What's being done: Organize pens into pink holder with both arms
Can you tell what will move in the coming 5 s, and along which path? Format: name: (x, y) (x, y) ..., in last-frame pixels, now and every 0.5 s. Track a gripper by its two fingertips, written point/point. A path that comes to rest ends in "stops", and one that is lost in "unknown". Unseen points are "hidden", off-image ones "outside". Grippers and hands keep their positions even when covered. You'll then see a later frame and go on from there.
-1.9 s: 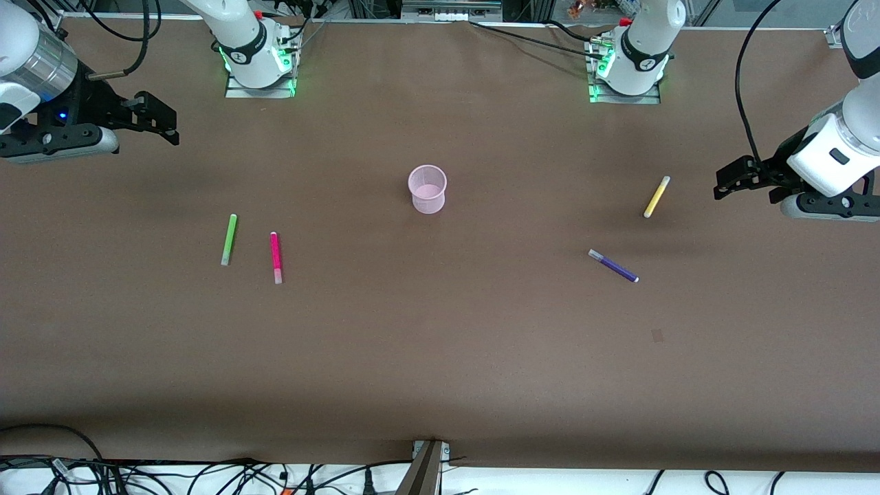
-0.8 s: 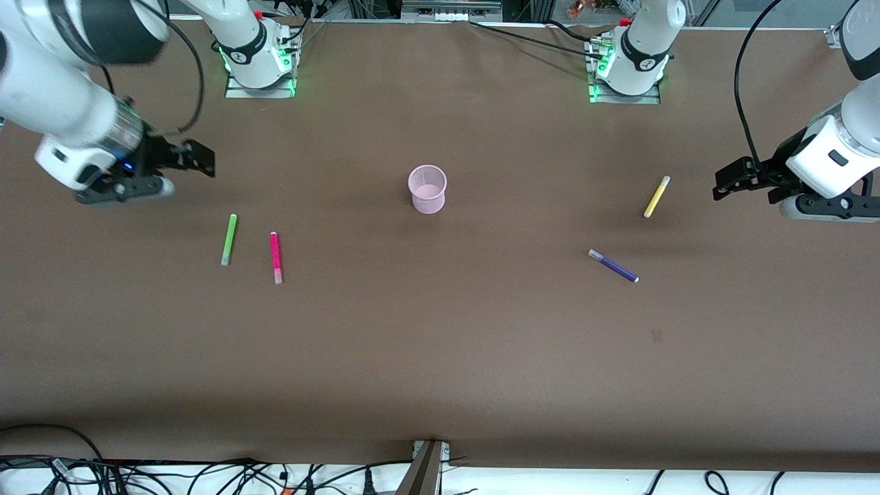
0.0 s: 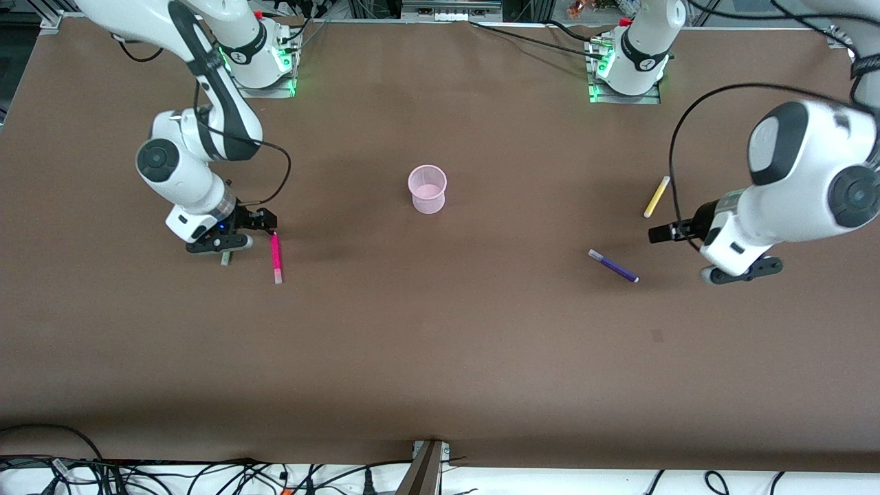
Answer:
pink pen: (276, 257) (284, 252) (291, 247) (327, 216) (387, 161) (420, 150) (439, 154) (435, 173) (432, 189) stops
purple pen: (613, 267) (613, 267) (613, 267) (613, 267) (613, 267) (613, 267) (615, 269) (624, 272) (629, 272) (608, 250) (553, 216)
robot's left gripper: (650, 237)/(691, 229) (624, 262)/(658, 245) (611, 274)/(635, 250) (611, 280)/(633, 255) (612, 282)/(629, 261) (614, 280)/(623, 268) (618, 278)/(622, 273) (626, 287)/(630, 282) (639, 285)/(642, 279) (617, 261)/(620, 255) (560, 225)/(563, 218)
robot's right gripper: (235, 237)/(270, 232) (256, 245)/(279, 241) (276, 238)/(282, 238) (317, 194)/(324, 195) (394, 141)/(399, 145) (434, 120)/(438, 125) (448, 134)/(453, 139) (441, 144)/(446, 149) (431, 146)/(454, 167) (338, 177)/(376, 193) (212, 178)/(258, 182)

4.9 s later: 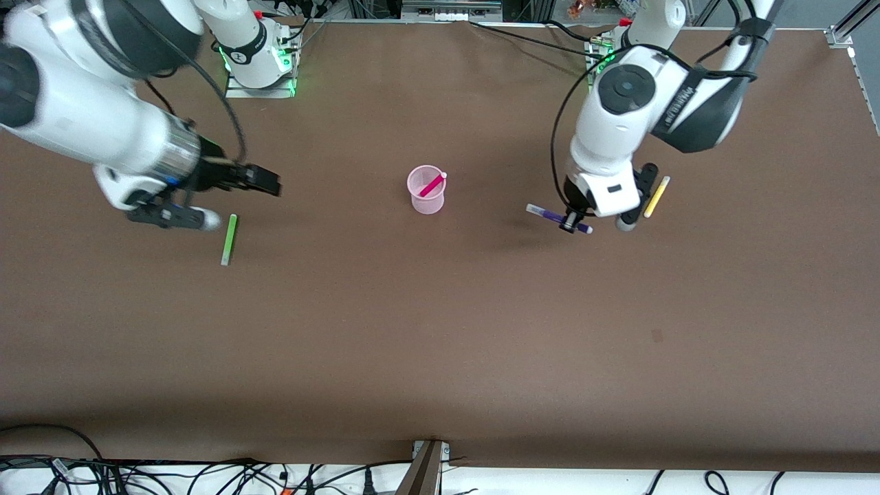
purple pen: (560, 219) (510, 200) (467, 186) (450, 185) (439, 180) (433, 179) (432, 189) stops
robot's left gripper: (567, 228)/(571, 222) (510, 203)/(514, 197) (473, 194)/(477, 189) (457, 195)/(462, 190) (449, 194)/(454, 190) (443, 189)/(448, 185) (439, 195)/(454, 181) (469, 209)/(496, 177) (531, 213)/(567, 182) (619, 204)/(667, 181) (699, 198)/(754, 194)
robot's right gripper: (231, 185)/(275, 189) (137, 152)/(185, 149) (129, 153)/(183, 150) (104, 149)/(161, 148) stops

